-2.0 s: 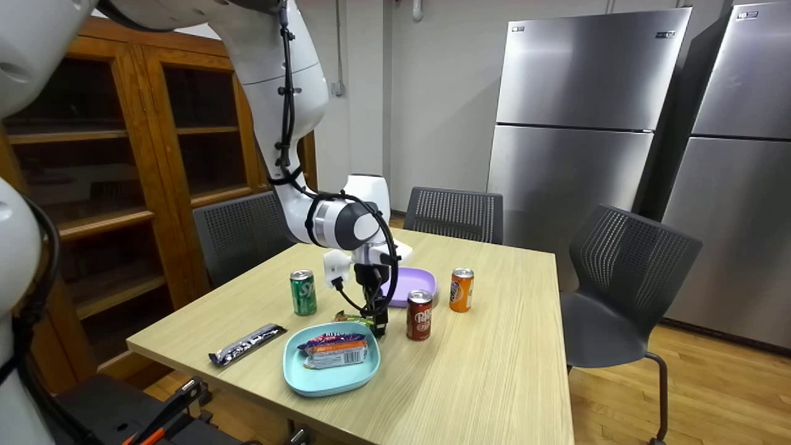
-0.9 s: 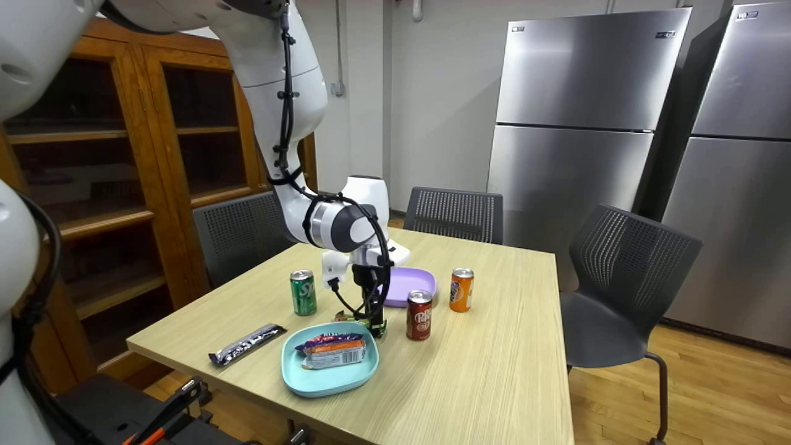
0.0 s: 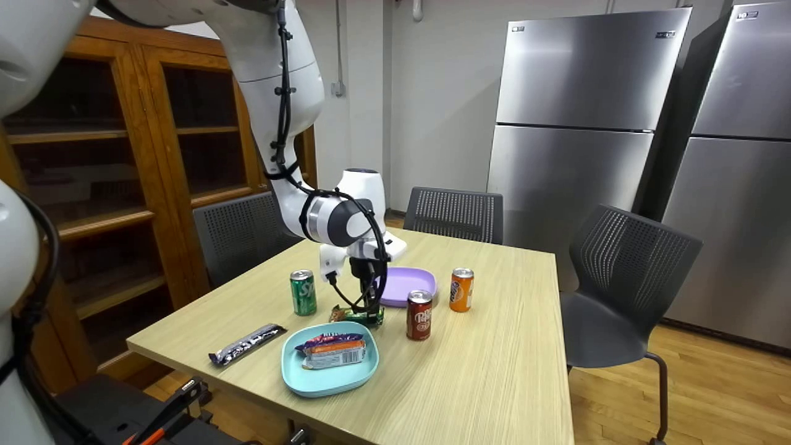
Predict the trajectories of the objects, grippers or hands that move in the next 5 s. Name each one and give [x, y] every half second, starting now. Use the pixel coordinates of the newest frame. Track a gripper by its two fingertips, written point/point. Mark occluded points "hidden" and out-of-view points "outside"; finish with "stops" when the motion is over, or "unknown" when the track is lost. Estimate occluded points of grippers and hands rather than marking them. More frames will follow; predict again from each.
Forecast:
green granola bar: [356, 315] [351, 301] [344, 308] [328, 339] [326, 356] [326, 360] [325, 361] [329, 375] stops
gripper: [373, 322]/[369, 313] [368, 308]/[364, 298] [362, 314]/[356, 304] [347, 346]/[340, 335] [349, 366]/[341, 354] [348, 366]/[340, 354] [347, 366]/[340, 355] [353, 365]/[337, 343] [352, 353]/[333, 330] [325, 344]/[303, 324] [283, 338]/[260, 322]

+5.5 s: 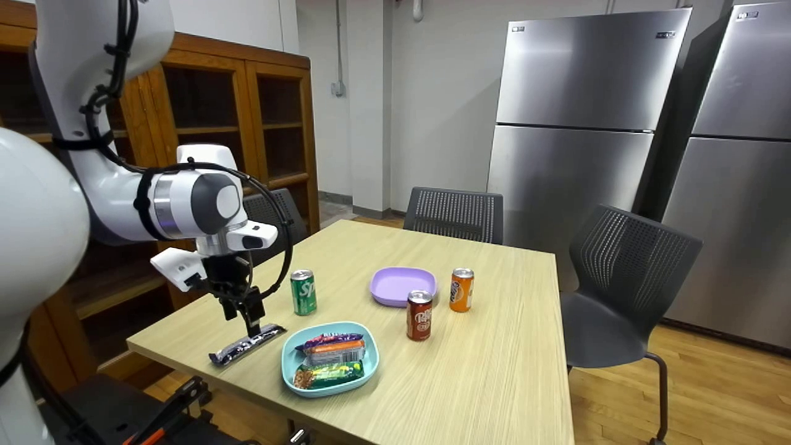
dark wrapped candy bar: [247, 344] [247, 344] [247, 344] [247, 344] [247, 344] [247, 343] [245, 340] [247, 331] [256, 321] [285, 317] [313, 316]
gripper: [255, 332]/[231, 318] [256, 331]/[232, 318] [260, 336]/[240, 322] [256, 341]/[238, 324] [256, 344]/[240, 326] [257, 346]/[243, 327] [257, 345]/[250, 333] [256, 332]/[252, 327] [267, 323]/[262, 318] [300, 318]/[294, 312] [326, 320]/[319, 314]

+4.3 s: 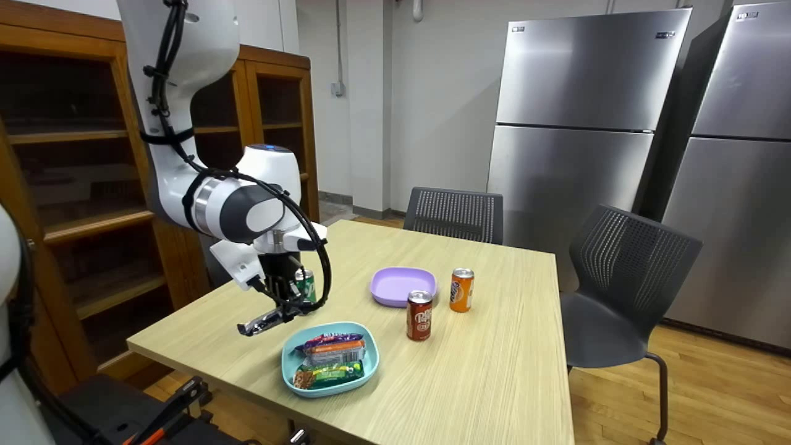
dark wrapped candy bar: [274, 318] [306, 315] [323, 317] [327, 321] [320, 328] stops
gripper: [288, 319]/[282, 314] [319, 319]/[313, 313] [337, 320]/[330, 314] [340, 324]/[333, 318] [332, 330]/[326, 324] [336, 335]/[322, 322] [344, 334]/[321, 313] [353, 323]/[331, 303] [371, 311]/[348, 291] [384, 314]/[359, 294] [380, 320]/[354, 301]

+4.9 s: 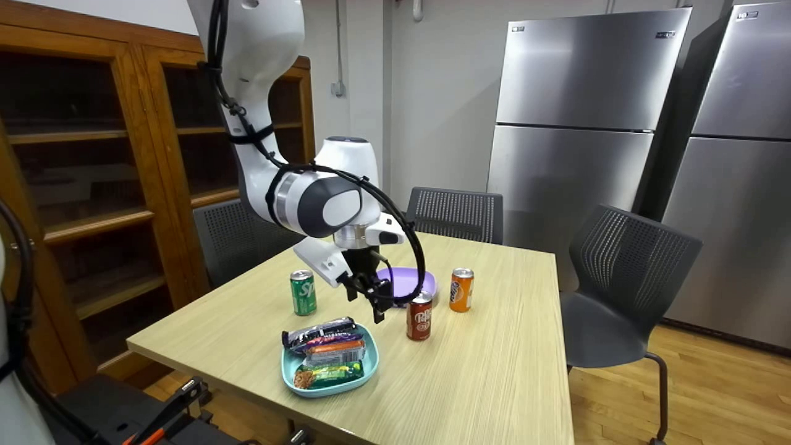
red Dr Pepper can: [419, 315] [419, 315] [419, 315] [419, 315] [418, 314] [419, 313] [410, 297] [401, 280] [395, 270] stops
gripper: [379, 320]/[353, 301] [393, 320]/[366, 301] [409, 313]/[383, 295] [423, 312]/[397, 295] [428, 313]/[408, 300] [428, 311]/[411, 300] [423, 294]/[406, 284] [410, 277]/[394, 268] [401, 268]/[386, 259] stops

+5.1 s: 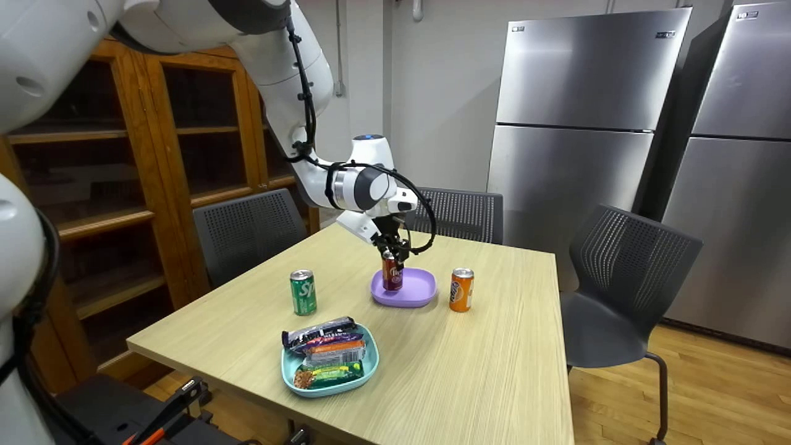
gripper: [400, 269]/[386, 261] [401, 267]/[387, 260] [399, 268]/[386, 260] [404, 261]/[384, 251] [412, 247]/[391, 236] [426, 244]/[406, 232] [447, 256]/[425, 244] [462, 265]/[440, 252] [461, 269]/[439, 256] [466, 275]/[444, 261] [467, 274]/[446, 260]

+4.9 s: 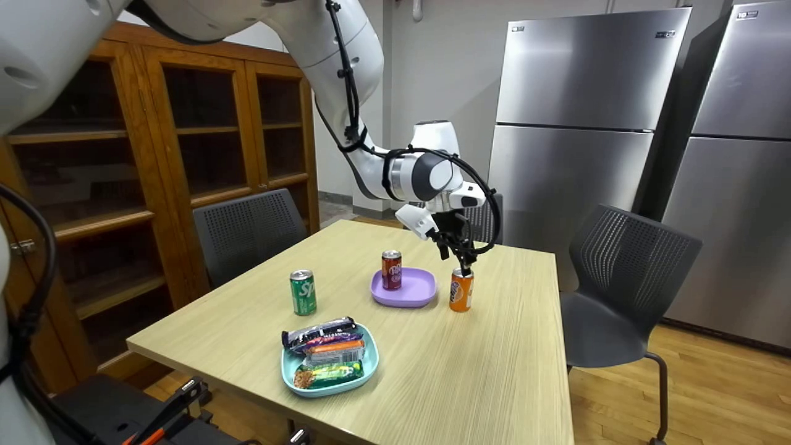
orange Fanta can: [461, 289] [461, 289] [461, 289] [461, 289] [461, 289] [460, 285] [455, 277] [442, 269] [429, 262] [419, 262] [417, 265]
gripper: [467, 275]/[446, 260] [467, 275]/[447, 261] [468, 277]/[449, 264] [473, 282]/[454, 269] [472, 285]/[459, 276] [472, 282]/[459, 273] [469, 268]/[456, 259] [455, 259]/[443, 250] [438, 256]/[427, 248] [429, 257]/[418, 249] [427, 260]/[416, 252]

